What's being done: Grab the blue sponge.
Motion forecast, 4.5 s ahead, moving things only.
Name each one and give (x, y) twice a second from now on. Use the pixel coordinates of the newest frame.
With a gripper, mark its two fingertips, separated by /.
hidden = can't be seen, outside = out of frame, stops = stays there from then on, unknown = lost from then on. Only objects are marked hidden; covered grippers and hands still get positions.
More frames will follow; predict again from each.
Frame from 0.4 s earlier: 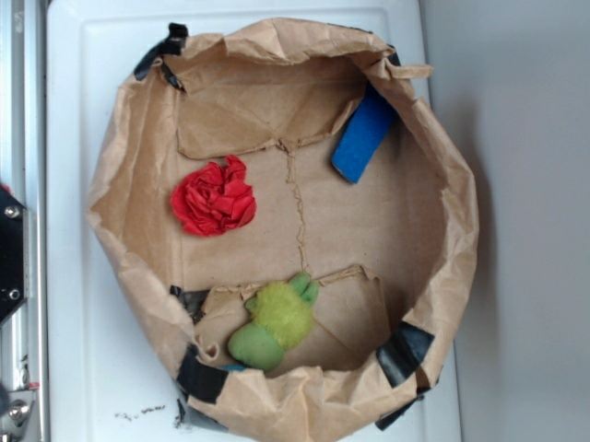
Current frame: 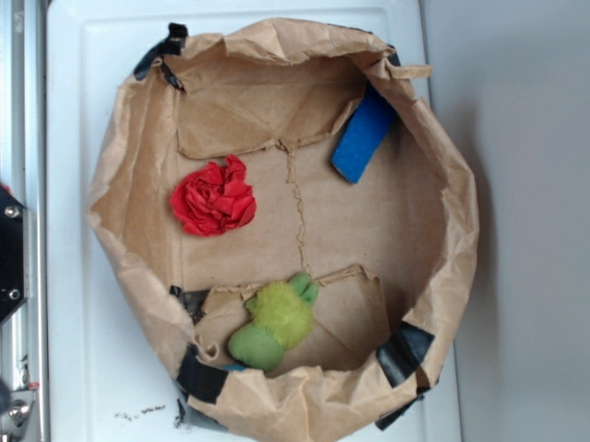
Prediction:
blue sponge: (366, 132) (366, 132) (366, 132) (366, 132) (366, 132) (366, 132) (366, 132) hidden hidden (306, 117)
robot's right gripper: outside (195, 175)/(209, 303) (285, 160)/(306, 276) (307, 168)/(330, 270) (324, 149)/(364, 228) (338, 139)/(391, 206) (343, 147)/(402, 202) (365, 163)/(410, 201) (362, 170)/(403, 209) (313, 141)/(346, 202)

